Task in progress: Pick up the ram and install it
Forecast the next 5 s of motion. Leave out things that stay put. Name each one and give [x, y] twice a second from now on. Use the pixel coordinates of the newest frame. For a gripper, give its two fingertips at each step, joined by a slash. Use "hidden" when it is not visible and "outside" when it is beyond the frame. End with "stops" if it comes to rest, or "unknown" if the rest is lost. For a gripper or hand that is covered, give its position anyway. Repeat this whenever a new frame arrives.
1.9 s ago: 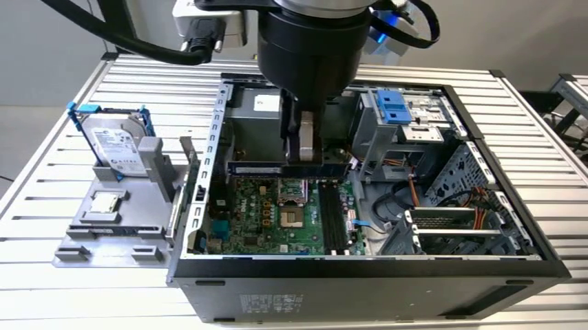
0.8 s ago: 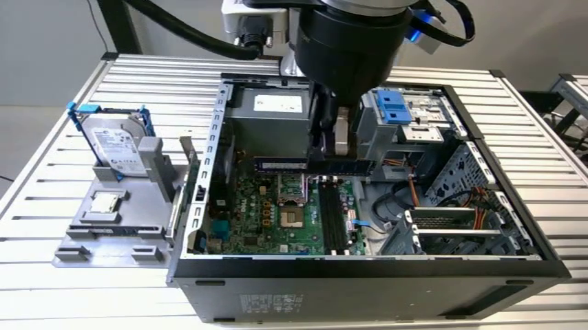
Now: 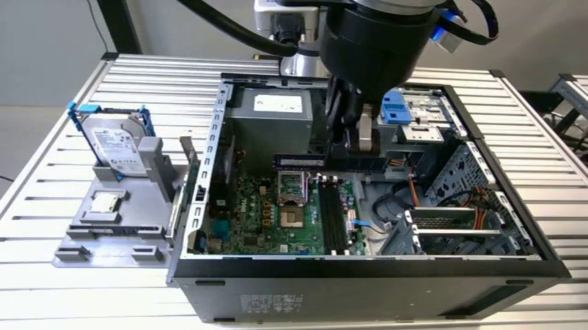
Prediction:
RAM stick: [332, 163] [339, 159] [344, 154] [341, 142] [345, 138] [350, 136] [353, 135] [356, 134] stops
gripper: [334, 160]/[334, 160] [343, 158]/[343, 158] [344, 150]/[344, 150] [341, 139]/[341, 139] [345, 134]/[345, 134] [353, 133]/[353, 133] [358, 132]/[358, 132] stops

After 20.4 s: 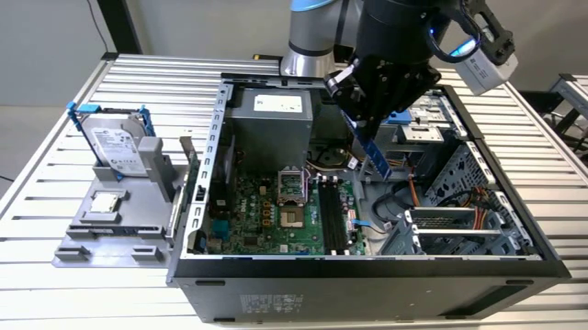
RAM stick: [364, 137] [364, 137] [364, 138] [364, 138] [364, 139] [364, 140] [363, 145] [362, 152] [360, 157] [358, 164] [355, 173]
gripper: [365, 135]/[365, 135] [365, 136]/[365, 136] [366, 137]/[366, 137] [366, 138]/[366, 138] [366, 140]/[366, 140] [366, 140]/[366, 140] [364, 144]/[364, 144] [362, 148]/[362, 148] [361, 153]/[361, 153] [359, 157]/[359, 157] [357, 164]/[357, 164]

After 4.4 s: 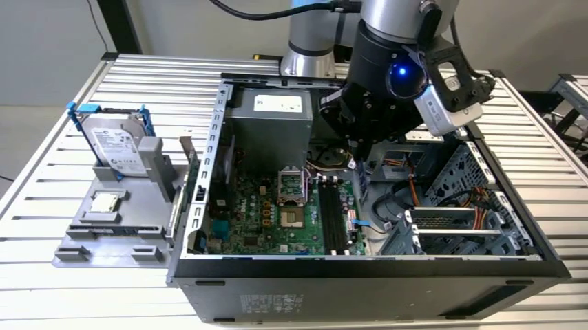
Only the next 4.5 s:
RAM stick: [358, 162] [356, 171] [354, 178] [352, 182] [351, 186] [350, 190] [349, 193] [348, 195] [347, 197] [347, 200]
gripper: [360, 156]/[360, 156] [358, 161]/[358, 161] [354, 170]/[354, 170] [353, 174]/[353, 174] [352, 178]/[352, 178] [350, 182]/[350, 182] [349, 186]/[349, 186] [348, 189]/[348, 189] [347, 192]/[347, 192] [346, 195]/[346, 195]

